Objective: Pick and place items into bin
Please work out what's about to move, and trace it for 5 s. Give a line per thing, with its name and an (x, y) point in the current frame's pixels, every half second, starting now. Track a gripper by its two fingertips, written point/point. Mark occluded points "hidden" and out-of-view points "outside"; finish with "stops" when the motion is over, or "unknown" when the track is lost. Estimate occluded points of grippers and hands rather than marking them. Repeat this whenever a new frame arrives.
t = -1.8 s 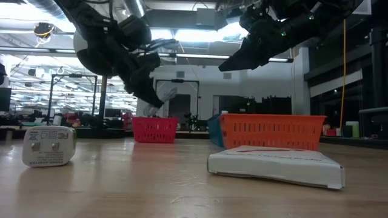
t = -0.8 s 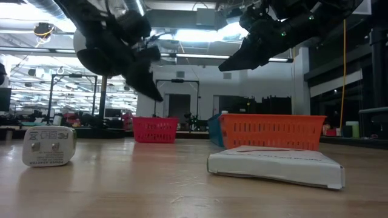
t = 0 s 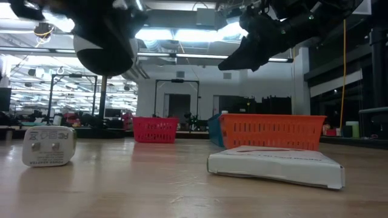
green and white power adapter: (49, 146) (49, 146) (49, 146) (49, 146) (49, 146) (49, 146) (43, 146) (42, 146) (40, 147) (38, 147) (60, 119)
robot's left gripper: (130, 59)/(130, 59) (111, 41)/(111, 41) (91, 30)/(80, 28) (119, 36)/(79, 30) (96, 85)/(44, 87) (77, 123)/(19, 130) (75, 126)/(15, 133) (68, 139)/(16, 147) (61, 141)/(7, 148) (57, 142)/(2, 149) (55, 138)/(16, 142)
robot's right gripper: (219, 67)/(219, 67) (219, 67)/(219, 67) (227, 83)/(227, 83) (227, 82)/(227, 82) (221, 48)/(221, 49) (220, 28)/(220, 28) stops

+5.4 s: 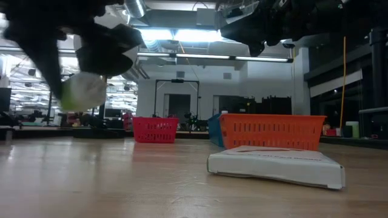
green and white power adapter: (83, 92) (134, 51) (141, 53) (152, 41) (162, 30) (163, 31) (165, 31) (165, 28) (166, 27) stops
robot's left gripper: (88, 98)/(63, 97) (136, 62)/(123, 59) (145, 62)/(137, 60) (157, 46)/(153, 42) (163, 40)/(161, 35) (164, 39)/(162, 34) (166, 40)/(164, 36) (166, 34)/(165, 30) (168, 33)/(167, 29) (170, 33)/(168, 30) (170, 36)/(168, 33)
robot's right gripper: (220, 31)/(220, 31) (220, 31)/(220, 31) (221, 30)/(220, 31) (217, 24)/(216, 25) (187, 20)/(188, 26) (175, 26)/(178, 35) (164, 21)/(168, 29) (165, 25)/(170, 31) (165, 21)/(168, 26) (166, 20)/(168, 23) (166, 17)/(168, 20)

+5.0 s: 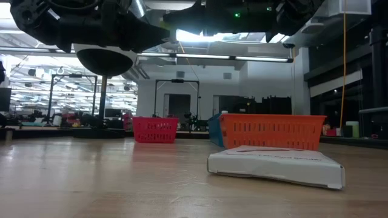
green and white power adapter: (168, 28) (168, 28) (168, 28) (168, 29) (175, 31) (203, 42) (229, 60) (248, 64) (265, 79) (265, 109) (264, 128)
robot's left gripper: (170, 36)/(168, 33) (170, 35)/(168, 32) (170, 35)/(168, 32) (170, 37)/(168, 33) (170, 40)/(167, 35) (166, 47)/(161, 44) (164, 52)/(160, 49) (165, 49)/(161, 47) (166, 42)/(162, 42) (167, 37)/(163, 38) (167, 37)/(163, 38)
robot's right gripper: (166, 17)/(168, 20) (166, 23)/(168, 28) (166, 23)/(168, 25) (166, 25)/(168, 27) (174, 28)/(175, 30) (199, 37)/(200, 40) (223, 57)/(224, 59) (244, 60)/(245, 64) (261, 74)/(263, 78) (257, 109)/(260, 110) (254, 125)/(255, 125)

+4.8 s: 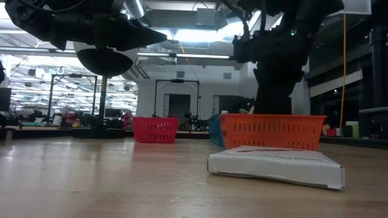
green and white power adapter: (264, 126) (264, 130) (262, 140) stops
flat white cardboard box: (276, 165) (276, 165) (276, 165) (276, 165) (276, 165) (276, 165) (276, 165) (276, 165) (271, 164) (247, 162) (231, 162)
robot's left gripper: (167, 37)/(163, 38) (167, 37)/(163, 38) (167, 37)/(163, 38) (164, 35)/(157, 34) (154, 32)/(148, 30) (146, 39)/(145, 39) (161, 56)/(161, 56) (154, 67)/(152, 68) (158, 68)/(154, 68) (152, 66)/(140, 67) (143, 74)/(125, 76)
robot's right gripper: (254, 120)/(256, 121) (253, 125)/(255, 125) (256, 114)/(258, 113) (264, 63)/(264, 63) (285, 74)/(285, 74) (309, 83)/(309, 83) (318, 115)/(318, 115) (311, 136)/(311, 136) (309, 152)/(309, 152) (295, 175)/(295, 175) (269, 135)/(269, 135)

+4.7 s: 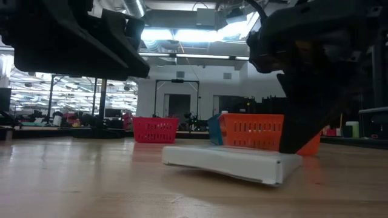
flat white cardboard box: (233, 162) (229, 162) (225, 162) (221, 161) (220, 156) (220, 155) (219, 153) (221, 149) (222, 145) (218, 137) (202, 110)
robot's left gripper: (145, 72)/(128, 74) (142, 76)/(124, 78) (142, 76)/(124, 78) (141, 76)/(122, 77) (125, 97)/(100, 104) (158, 121)/(132, 147) (173, 126)/(151, 153) (183, 127)/(165, 151) (186, 120)/(171, 140) (179, 126)/(175, 131) (162, 114)/(159, 119)
robot's right gripper: (287, 171)/(287, 171) (279, 131)/(279, 131) (281, 134)/(281, 134) (288, 157)/(288, 157) (287, 158)/(287, 158) (287, 158)/(287, 158) (286, 159)/(286, 159) (286, 159)/(286, 159) (288, 160)/(288, 160) (289, 159)/(289, 159) (252, 76)/(252, 76)

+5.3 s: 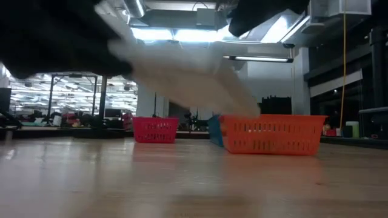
flat white cardboard box: (184, 76) (170, 33) (177, 25) (186, 35) (189, 36) (208, 44) (226, 51) (241, 61) (248, 62) (252, 93) (254, 110)
robot's left gripper: (136, 67)/(133, 72) (125, 13)/(122, 15) (143, 6)/(141, 7) (156, 18)/(154, 19) (158, 14)/(156, 15) (161, 18)/(157, 20) (152, 44)/(148, 48) (151, 46)/(148, 49) (151, 48)/(148, 51) (151, 47)/(149, 51) (157, 59)/(155, 61)
robot's right gripper: (234, 35)/(234, 35) (235, 14)/(237, 16) (219, 25)/(223, 26) (205, 35)/(211, 32) (197, 34)/(201, 32) (208, 41)/(209, 41) (242, 47)/(243, 46) (247, 58)/(248, 57) (250, 56)/(250, 55) (255, 91)/(255, 90) (258, 107)/(258, 106)

